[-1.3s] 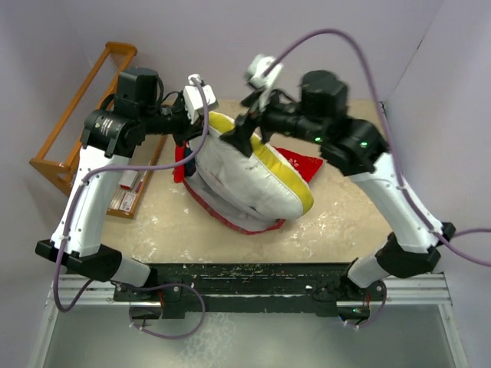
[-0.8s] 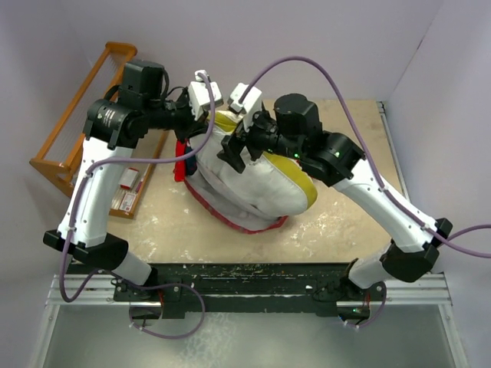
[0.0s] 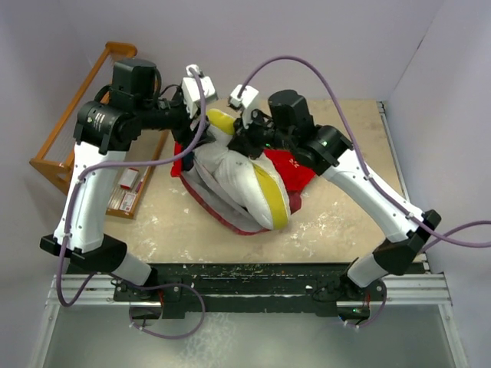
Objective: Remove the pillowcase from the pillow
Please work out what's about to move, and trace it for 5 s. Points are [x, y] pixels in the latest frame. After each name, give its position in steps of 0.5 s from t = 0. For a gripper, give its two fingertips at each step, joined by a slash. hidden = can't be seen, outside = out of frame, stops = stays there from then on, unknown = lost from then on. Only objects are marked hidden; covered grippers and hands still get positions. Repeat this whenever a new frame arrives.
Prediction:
white pillow with yellow band: [244, 172] [288, 155] [282, 156] [276, 156] [302, 129] [342, 88] [380, 78] [366, 119] [298, 148] [282, 156] [287, 165]
red pillowcase: [240, 182] [274, 162] [258, 173] [243, 185] [235, 187] [229, 185] [226, 176] [231, 165] stops
robot's left gripper: [207, 116]/[216, 138] [179, 135]/[191, 158] [178, 131]/[190, 154] [186, 156]/[186, 156] [177, 159]/[177, 159] [162, 154]/[162, 154] [159, 161]/[159, 161] [195, 87]/[209, 103] [187, 107]/[204, 131] [157, 123]/[178, 141] [155, 156]/[178, 167]
robot's right gripper: [231, 143]/[231, 143] [278, 124]/[279, 122] [257, 125]/[258, 124] [260, 121]/[260, 120] [283, 95]/[283, 93] [340, 34]/[342, 33] [480, 4]/[483, 4] [364, 76]/[366, 76] [298, 100]/[299, 100] [229, 126]/[255, 122] [262, 133]/[290, 130]

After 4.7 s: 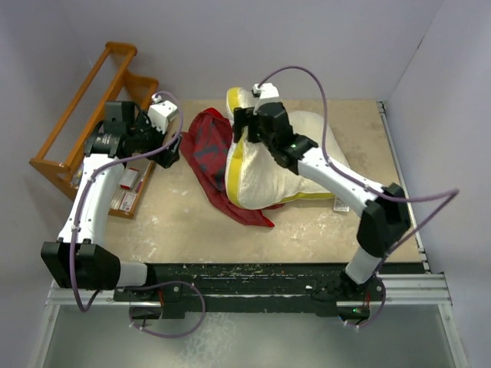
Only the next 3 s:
white pillow with yellow band: [282, 156] [290, 170] [277, 174] stops
red pillowcase: [229, 167] [227, 167] [223, 159] stops
robot's left gripper: [158, 141]/[179, 157] [156, 167]/[179, 177] [153, 158]/[178, 168] [157, 179]/[180, 189] [155, 195]/[179, 203] [153, 191]/[178, 199] [149, 195]/[175, 202]
robot's right gripper: [235, 127]/[261, 122] [258, 144]/[282, 138] [275, 127]/[300, 127] [337, 175]/[363, 187] [357, 182]/[385, 197] [345, 183]/[373, 193] [338, 192]/[366, 198]

